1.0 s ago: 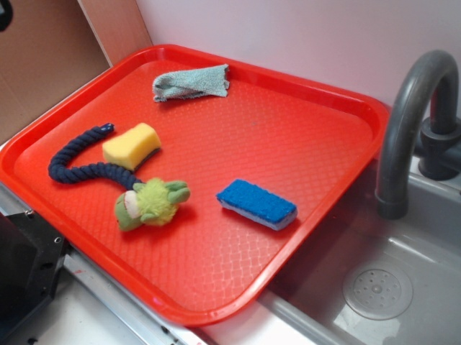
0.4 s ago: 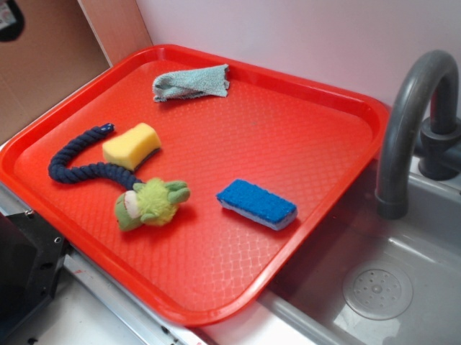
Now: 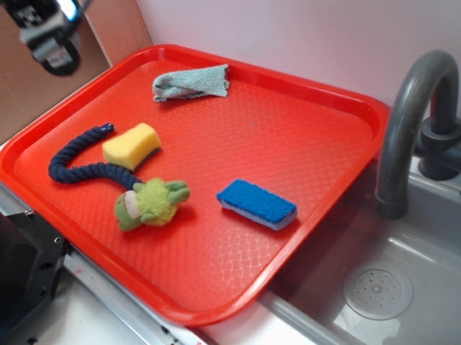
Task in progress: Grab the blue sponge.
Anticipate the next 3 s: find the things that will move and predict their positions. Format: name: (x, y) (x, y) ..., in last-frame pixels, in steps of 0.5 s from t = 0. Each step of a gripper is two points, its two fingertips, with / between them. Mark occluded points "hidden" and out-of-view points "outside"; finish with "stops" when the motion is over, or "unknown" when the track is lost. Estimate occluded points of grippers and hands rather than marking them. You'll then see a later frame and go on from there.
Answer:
blue sponge: (256, 204) (256, 204) (256, 204) (256, 204) (256, 204) (253, 200) (243, 189)
robot's right gripper: (74, 27)/(78, 65) (171, 77)/(156, 120) (233, 130)/(213, 171) (262, 166)/(236, 211) (272, 185)/(246, 233) (268, 203)/(249, 236) (218, 110)/(215, 139)

